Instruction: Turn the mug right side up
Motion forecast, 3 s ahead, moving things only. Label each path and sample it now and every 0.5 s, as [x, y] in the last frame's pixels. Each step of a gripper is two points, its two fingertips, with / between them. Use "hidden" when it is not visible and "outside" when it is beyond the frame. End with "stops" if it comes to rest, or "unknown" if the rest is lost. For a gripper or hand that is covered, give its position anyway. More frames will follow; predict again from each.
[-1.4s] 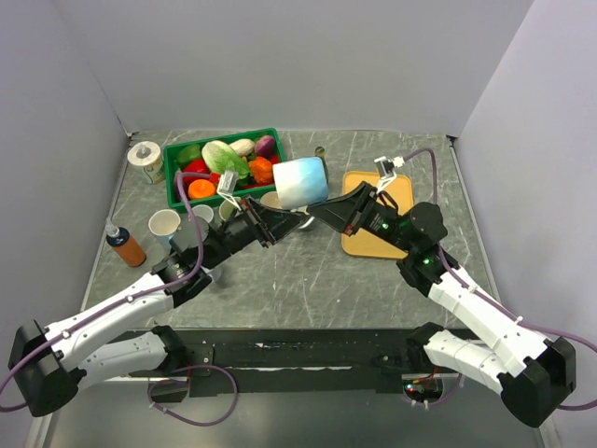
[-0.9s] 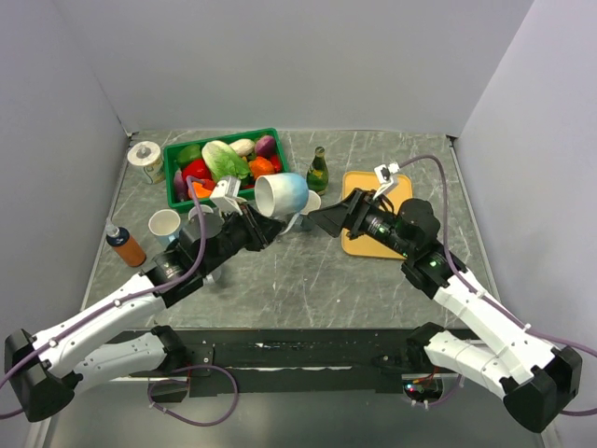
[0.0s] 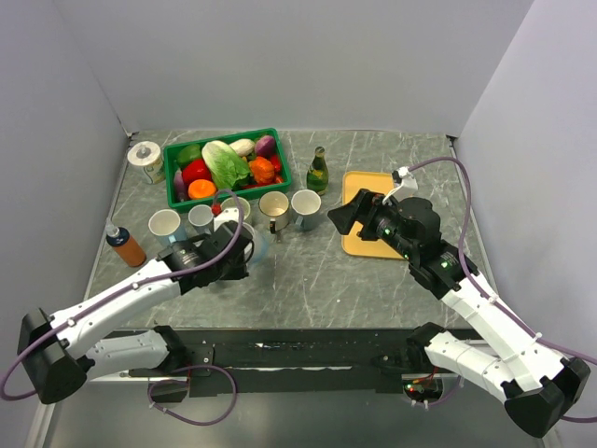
white and blue gradient mug: [247, 245] [250, 257] stops
robot's left gripper: [240, 267]/[244, 267] [242, 276]/[246, 276] [243, 281]/[247, 281] [235, 277]/[261, 278] [241, 239]/[276, 237] [197, 186]/[234, 181] [163, 166]/[201, 159]
robot's right gripper: [330, 212]/[356, 215] [332, 211]/[357, 214] [333, 211]/[358, 215] [333, 213]/[359, 216] [335, 217]/[361, 221] [346, 201]/[372, 199] [360, 199]/[382, 187]

